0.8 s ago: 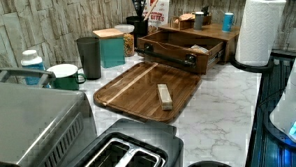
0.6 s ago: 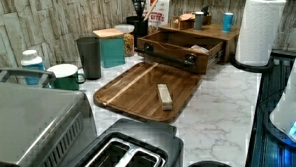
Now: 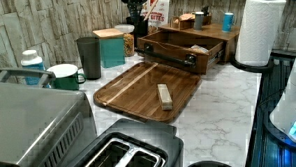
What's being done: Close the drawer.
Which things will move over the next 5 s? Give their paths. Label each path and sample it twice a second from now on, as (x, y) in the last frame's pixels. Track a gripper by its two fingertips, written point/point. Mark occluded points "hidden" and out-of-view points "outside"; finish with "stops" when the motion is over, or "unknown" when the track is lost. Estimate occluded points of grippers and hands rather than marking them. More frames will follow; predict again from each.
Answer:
wooden drawer with black handle: (181, 50) (181, 50) (181, 50) (181, 50) (181, 50) (182, 50) (187, 47) (192, 44) (198, 41) stops
black robot gripper: (135, 27)/(137, 27) (141, 41)/(143, 41) (145, 52)/(148, 52) (149, 62)/(152, 62) (152, 68)/(155, 68) (155, 65)/(157, 66) (163, 60)/(165, 61) (170, 56)/(173, 56) (178, 51)/(180, 51) stops

